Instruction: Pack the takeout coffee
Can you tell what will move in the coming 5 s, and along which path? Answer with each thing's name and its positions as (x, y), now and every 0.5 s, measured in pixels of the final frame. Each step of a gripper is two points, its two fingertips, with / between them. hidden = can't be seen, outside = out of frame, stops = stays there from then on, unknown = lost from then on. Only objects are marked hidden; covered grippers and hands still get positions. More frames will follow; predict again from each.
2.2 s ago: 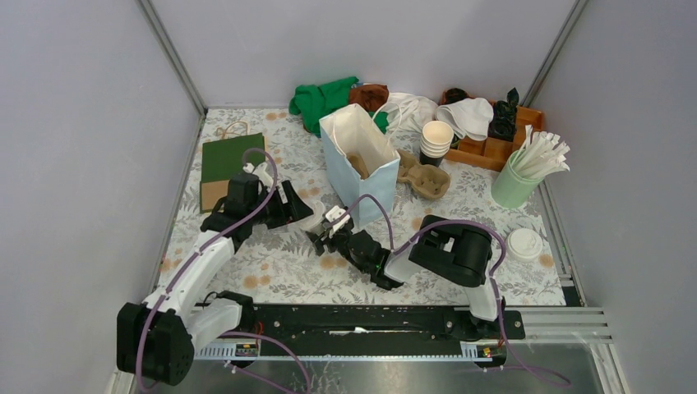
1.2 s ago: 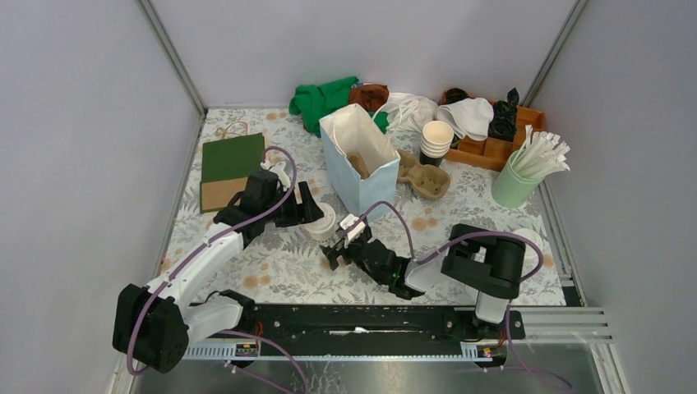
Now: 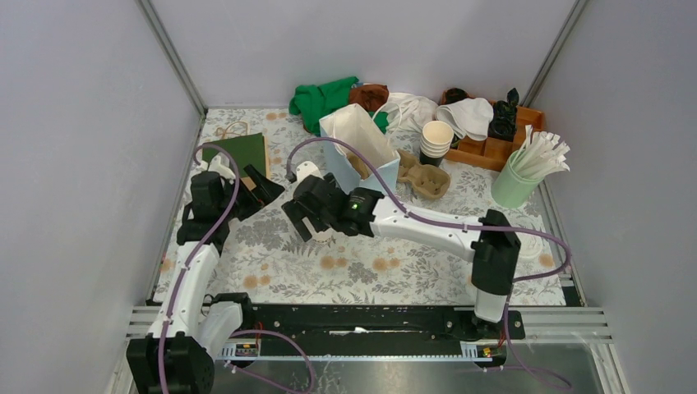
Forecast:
robot's left gripper: (262, 201)/(282, 187) (247, 201)/(269, 185) (245, 200)/(268, 185) (245, 200)/(269, 185) (246, 200)/(269, 185) stops
robot's right gripper: (303, 225)/(330, 206) (305, 225)/(331, 206) (303, 224)/(328, 206) (308, 223)/(332, 204) (312, 222)/(336, 202) (308, 221)/(333, 202) (309, 221)/(334, 202) (309, 222)/(333, 203) (310, 223)/(334, 204) (311, 222)/(333, 205) (311, 211)/(334, 193)

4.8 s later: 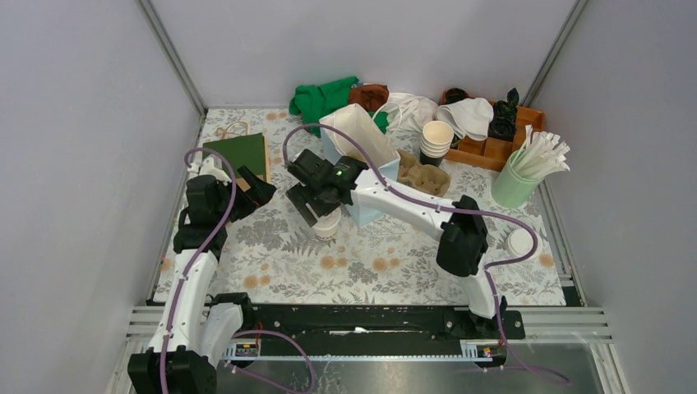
white lidded coffee cup: (327, 223) (316, 187) (364, 109) (361, 117) (357, 127) (361, 143) (365, 174) (371, 188) (370, 195) (367, 205) (369, 208)
light blue paper bag: (359, 164) (359, 164) (359, 164) (359, 166) (359, 167) (354, 180) (355, 195) (357, 206) stops
robot's left gripper: (251, 201)/(273, 187) (253, 193)/(274, 179) (281, 177)/(302, 167) (324, 143)/(346, 140) (334, 136)/(340, 135) (340, 148)/(340, 148) (350, 178)/(350, 178) (336, 187)/(349, 189) (301, 155)/(317, 157) (303, 155)/(323, 158) (315, 163)/(326, 166)
robot's right gripper: (312, 219)/(334, 202) (311, 184)/(335, 164) (362, 121)/(397, 102) (363, 119)/(396, 105) (355, 135)/(386, 121) (352, 146)/(381, 132) (350, 170)/(377, 156) (357, 191)/(381, 175) (356, 194)/(379, 176) (352, 212)/(371, 190) (355, 216)/(373, 194)

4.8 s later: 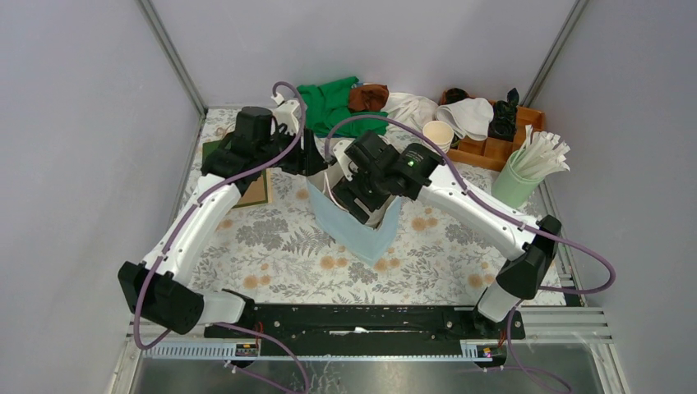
white lidded coffee cup: (368, 208) (370, 210) (376, 215) (385, 221) (378, 224) (374, 226) hidden hidden hidden (403, 221) (404, 218)
light blue paper bag: (355, 207) (359, 207) (369, 210) (376, 213) (371, 216) (370, 221) (377, 222) (385, 216) (390, 209) (389, 193) (392, 191)
robot's left gripper: (313, 161)/(327, 164) (329, 170)/(329, 170) (330, 167)/(330, 167) (337, 169)/(337, 169) (338, 170)/(338, 170) (339, 172)/(339, 172) (346, 179)/(346, 179) (352, 171)/(352, 171) (353, 170)/(353, 170) (355, 154)/(355, 154) (360, 153)/(360, 153)
robot's right gripper: (355, 216)/(373, 193) (356, 216)/(374, 193) (362, 218)/(381, 197) (371, 225)/(392, 204) (360, 221)/(383, 201) (363, 237)/(386, 218) (369, 236)/(393, 217) (387, 234)/(409, 213) (390, 228)/(414, 209) (388, 220)/(413, 203) (390, 219)/(415, 203)

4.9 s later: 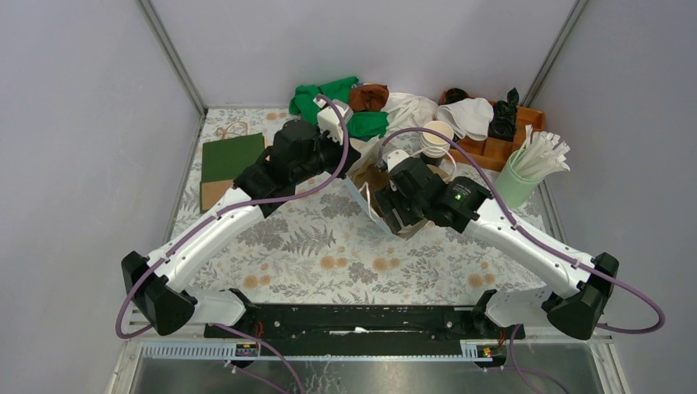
robot's left gripper: (359, 153)/(359, 153) (363, 156)/(363, 156) (365, 161)/(365, 161) stops
robot's right gripper: (390, 219)/(415, 203) (391, 214)/(415, 197) (384, 204)/(409, 186) (392, 213)/(416, 196) (389, 212)/(412, 194) (388, 220)/(411, 203) (388, 227)/(411, 210) (389, 226)/(412, 211) (388, 224)/(410, 209) stops

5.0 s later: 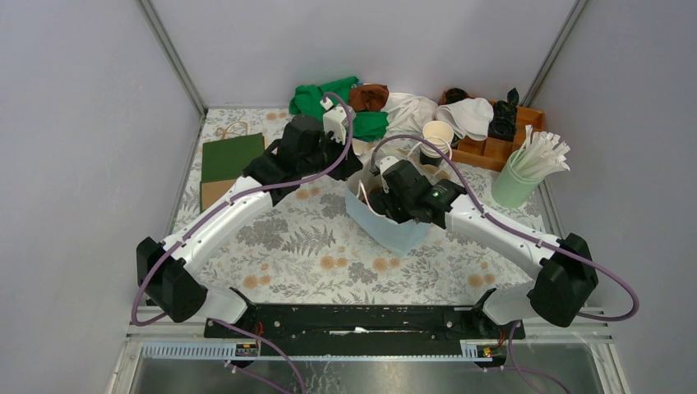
light blue paper bag: (393, 201) (394, 201) (394, 201) (394, 201) (393, 198) (387, 191) (380, 181) stops
robot's left gripper: (363, 165)/(363, 165) (363, 164)/(363, 164) (363, 163)/(363, 163) (363, 162)/(363, 162) (360, 160)/(360, 160) (348, 156)/(348, 156) (334, 147)/(334, 147) (337, 145)/(339, 145) (339, 146)/(351, 148) (330, 131)/(355, 134) (305, 125)/(332, 129)
robot's right gripper: (385, 221)/(407, 206) (387, 223)/(409, 208) (388, 225)/(414, 207) (381, 205)/(408, 187) (378, 188)/(406, 171) (366, 166)/(394, 147) (364, 133)/(396, 113) (416, 130)/(455, 122) (464, 141)/(491, 145) (509, 151)/(523, 160) (510, 138)/(522, 145)

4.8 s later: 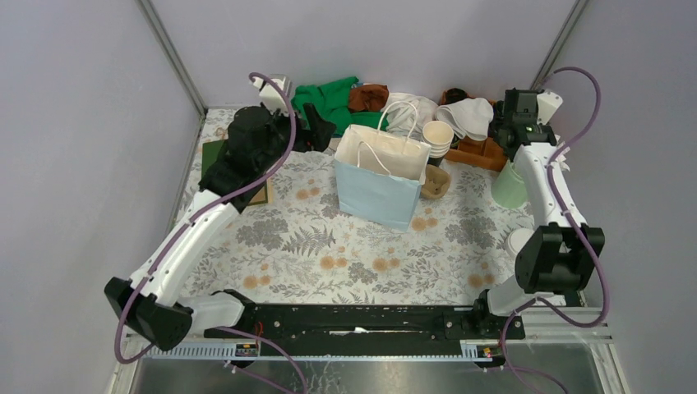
white wrapped straw: hidden hidden hidden hidden hidden hidden hidden hidden (521, 135) (500, 138) (469, 178)
robot's left gripper: (309, 122)/(336, 125) (303, 125)/(331, 129) (305, 131)/(332, 135) (306, 131)/(333, 135) (308, 133)/(335, 137) (307, 133)/(333, 137) (307, 133)/(333, 137) (308, 136)/(334, 141) (306, 139)/(332, 143) (307, 137)/(332, 142) (308, 131)/(334, 135)
robot's right gripper: (509, 140)/(520, 147) (517, 128)/(529, 134) (515, 130)/(528, 136) (510, 137)/(522, 142) (519, 137)/(530, 142) (518, 142)/(528, 145) (523, 142)/(529, 144) (529, 138)/(532, 139) (551, 109)/(554, 111) (524, 49)/(529, 50) (475, 112)/(482, 115)

